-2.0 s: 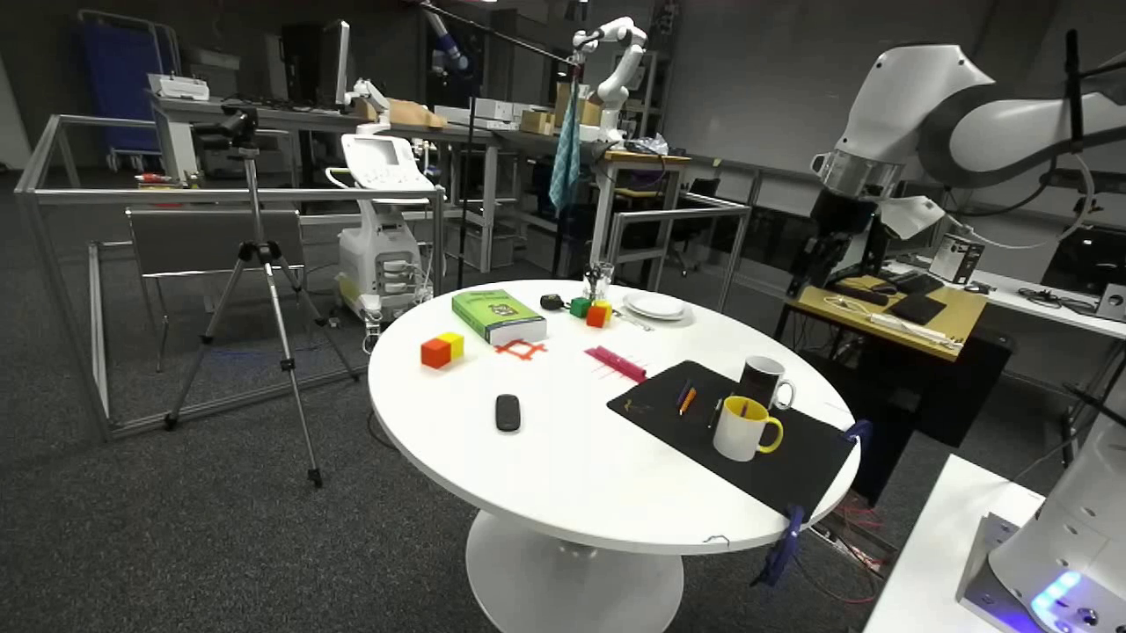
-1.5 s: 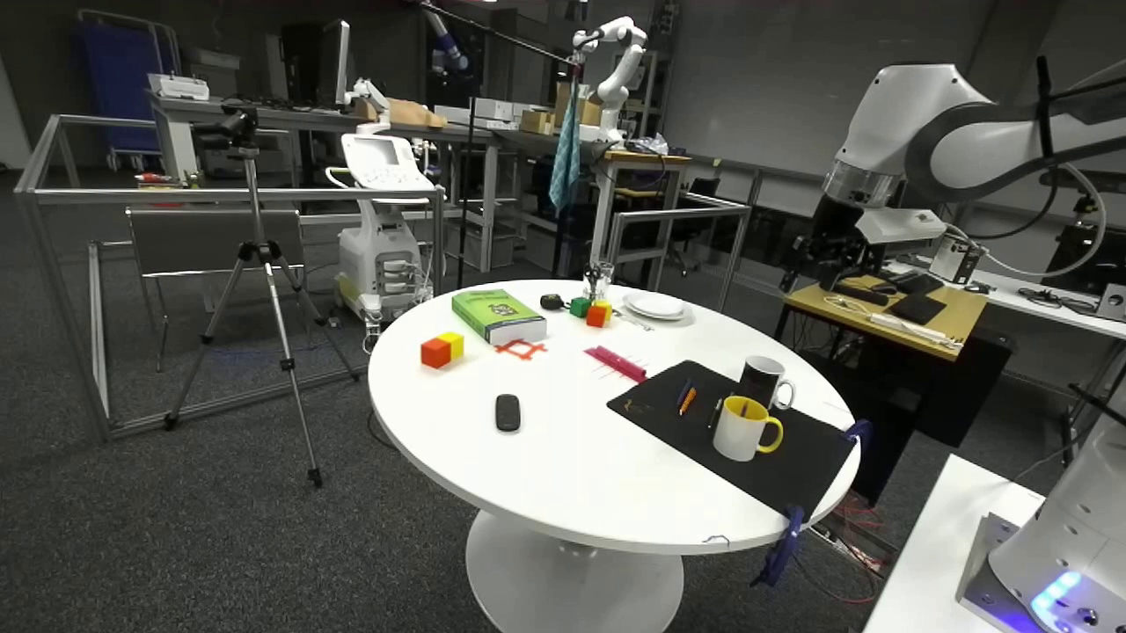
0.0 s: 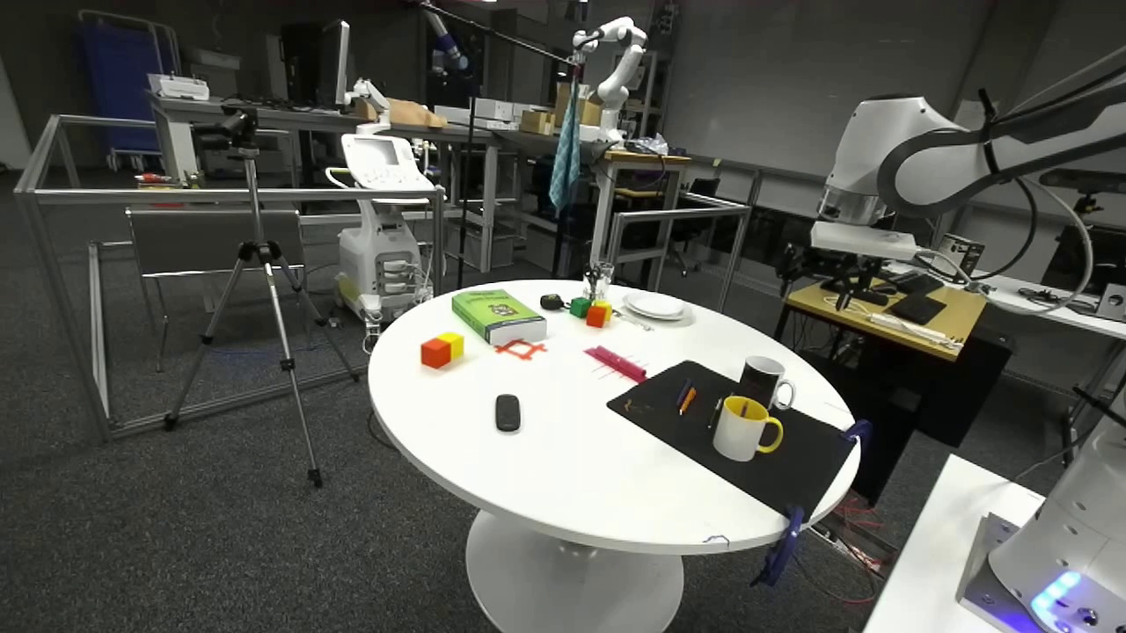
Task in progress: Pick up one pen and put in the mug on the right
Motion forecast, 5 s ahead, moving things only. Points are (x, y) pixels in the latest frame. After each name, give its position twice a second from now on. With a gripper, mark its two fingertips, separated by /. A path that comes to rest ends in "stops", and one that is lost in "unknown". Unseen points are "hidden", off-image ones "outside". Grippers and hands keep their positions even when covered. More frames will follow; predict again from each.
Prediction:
gripper: (835, 308)/(785, 299) (808, 316)/(763, 301) (789, 332)/(747, 318) (776, 346)/(735, 334) (772, 350)/(730, 339) (759, 352)/(719, 339) (744, 366)/(706, 352) (737, 380)/(699, 365) (730, 391)/(692, 378) (720, 397)/(683, 385) (715, 402)/(678, 390)

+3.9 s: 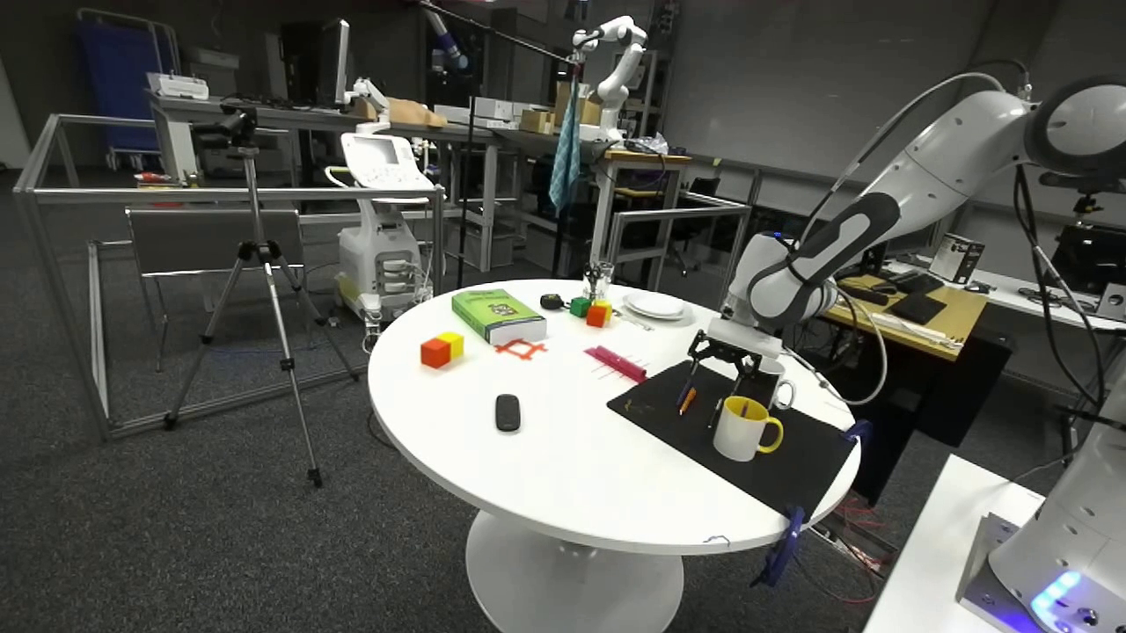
gripper: (732, 388)/(694, 374) (722, 396)/(685, 384) (716, 401)/(679, 389) (713, 402)/(676, 391) stops

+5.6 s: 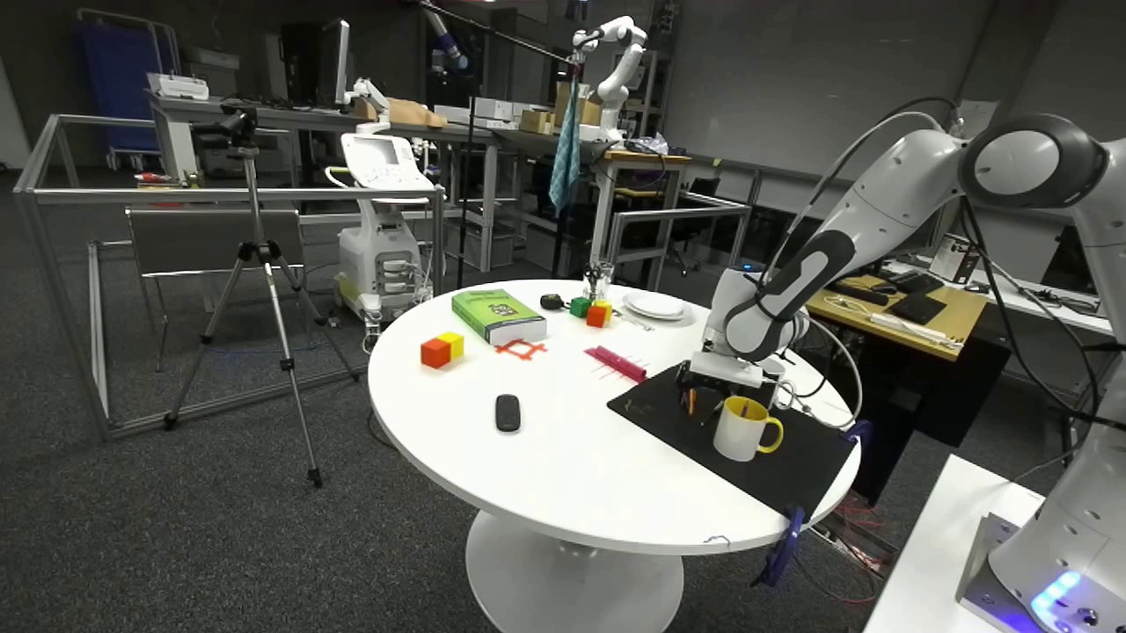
gripper: (721, 413)/(683, 403) (717, 412)/(680, 401) (712, 409)/(676, 400) (697, 398)/(662, 388) (703, 383)/(668, 373) (740, 358)/(699, 350) (750, 354)/(709, 346) (743, 362)/(702, 354) (745, 378)/(706, 369) (750, 396)/(710, 383) (750, 397)/(711, 384)

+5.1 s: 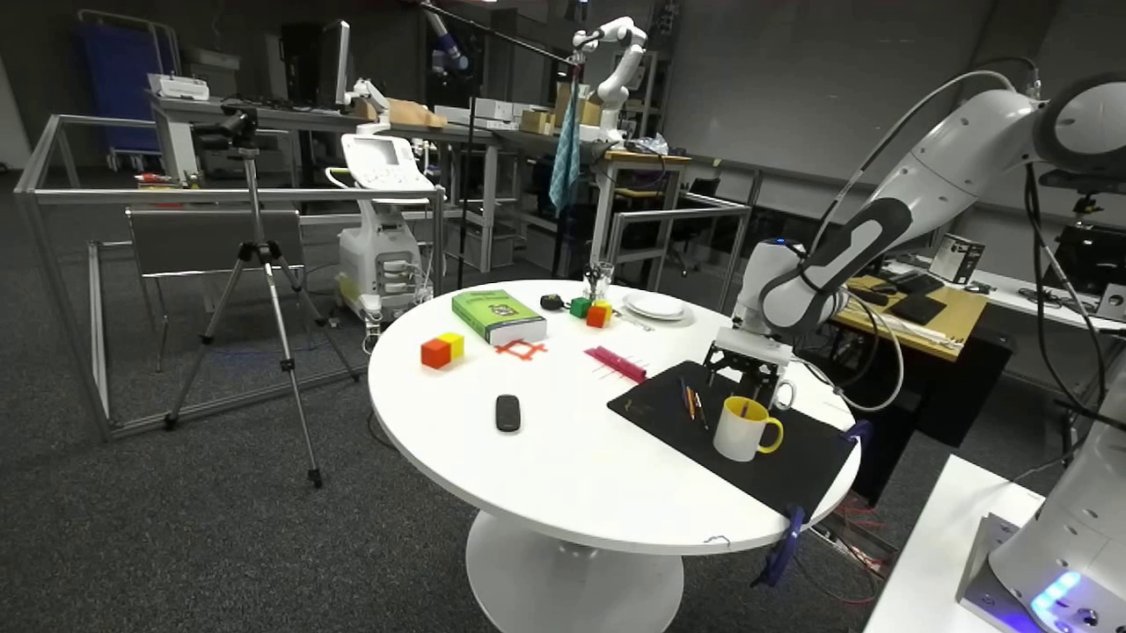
black pen: (721, 408) (721, 408) (721, 408) (721, 408) (721, 408) (721, 407) (721, 405) (719, 400) (714, 393) (713, 375) (716, 355)
gripper: (751, 398)/(711, 385) (754, 414)/(714, 402) (752, 408)/(713, 396) (754, 408)/(716, 397) (752, 411)/(715, 400) (736, 406)/(719, 401) (731, 403)/(724, 401) (723, 399)/(716, 398) (717, 391)/(710, 389) (714, 370)/(708, 368) (717, 349)/(710, 347)

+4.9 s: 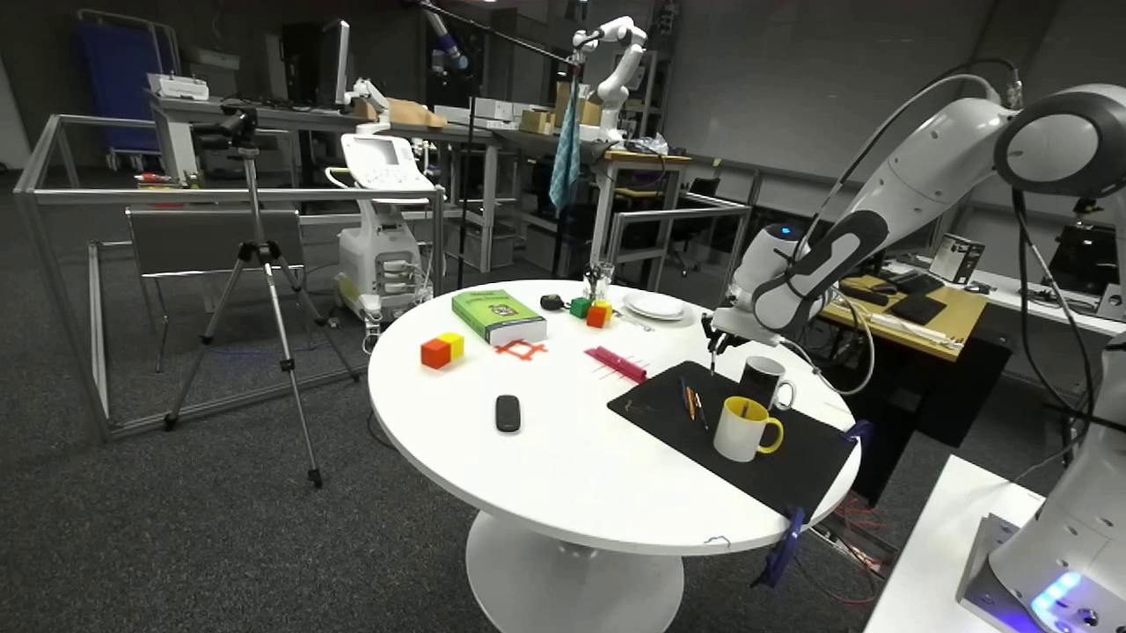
black pen: (714, 357) (726, 341) (736, 319) (744, 313) (747, 320) (762, 330) (772, 337) (776, 345) hidden hidden hidden
gripper: (716, 351)/(709, 349) (728, 334)/(721, 333) (740, 305)/(733, 303) (749, 299)/(742, 297) (749, 307)/(742, 305) (766, 315)/(758, 314) (776, 317)/(768, 317) (778, 325)/(771, 325) (776, 335)/(768, 336) (770, 338)/(763, 338) (764, 344)/(757, 344)

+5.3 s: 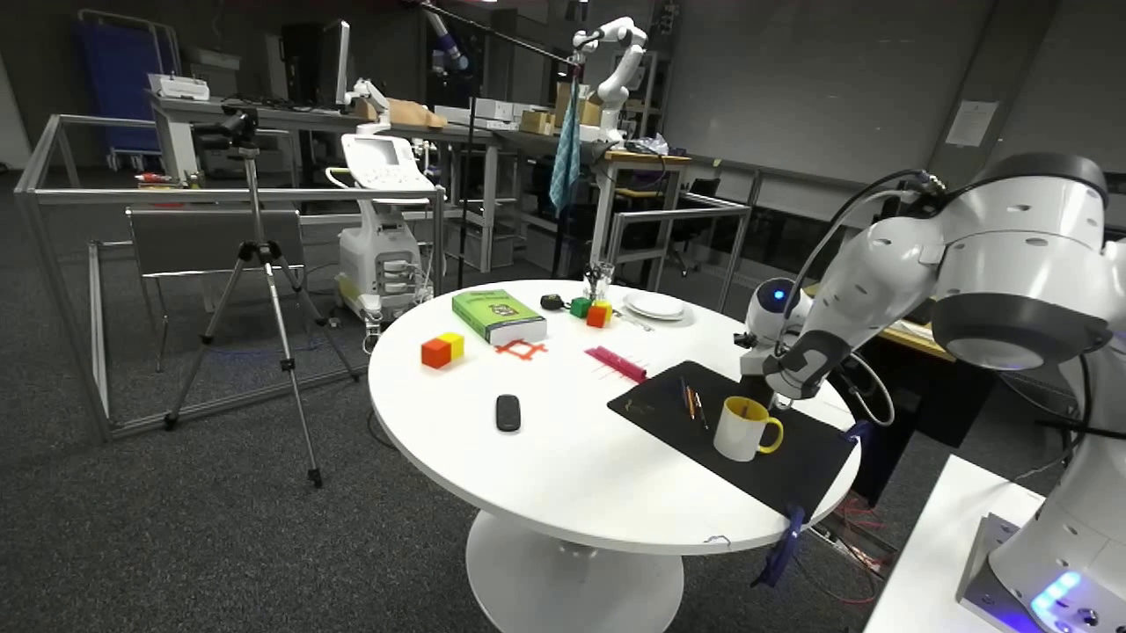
gripper: (761, 348)/(754, 348) (768, 349)/(742, 350) (770, 346)/(733, 345) (762, 337)/(725, 331) (759, 330)/(722, 323) (759, 326)/(721, 320) (768, 322)/(728, 321) (772, 311)/(734, 315) (772, 295)/(737, 301) (779, 279)/(749, 284) (797, 270)/(770, 274)

